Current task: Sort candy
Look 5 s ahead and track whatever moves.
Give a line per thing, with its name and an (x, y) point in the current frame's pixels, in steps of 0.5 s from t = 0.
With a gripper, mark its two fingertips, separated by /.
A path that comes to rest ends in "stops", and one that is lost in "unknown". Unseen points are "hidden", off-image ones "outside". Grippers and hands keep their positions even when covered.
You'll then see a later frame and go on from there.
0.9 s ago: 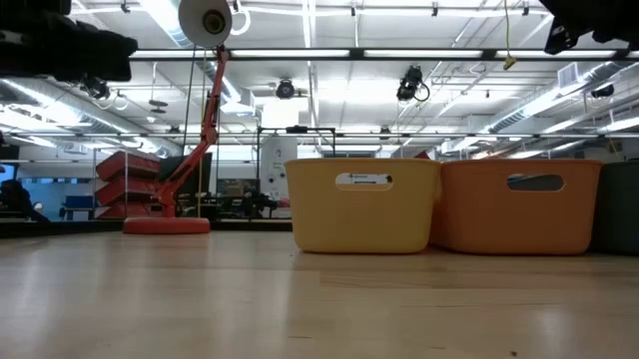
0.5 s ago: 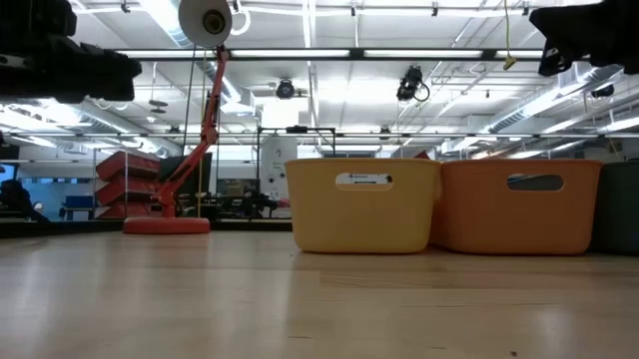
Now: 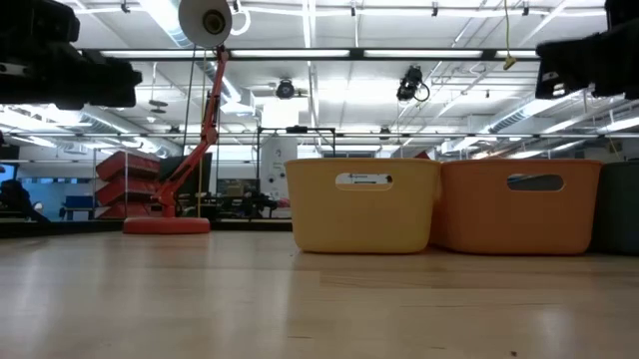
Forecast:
robot's left gripper: (138, 79)/(138, 79) (137, 126)/(137, 126) (150, 79)/(149, 79) stops
robot's right gripper: (540, 48)/(540, 48) (539, 77)/(539, 77) stops

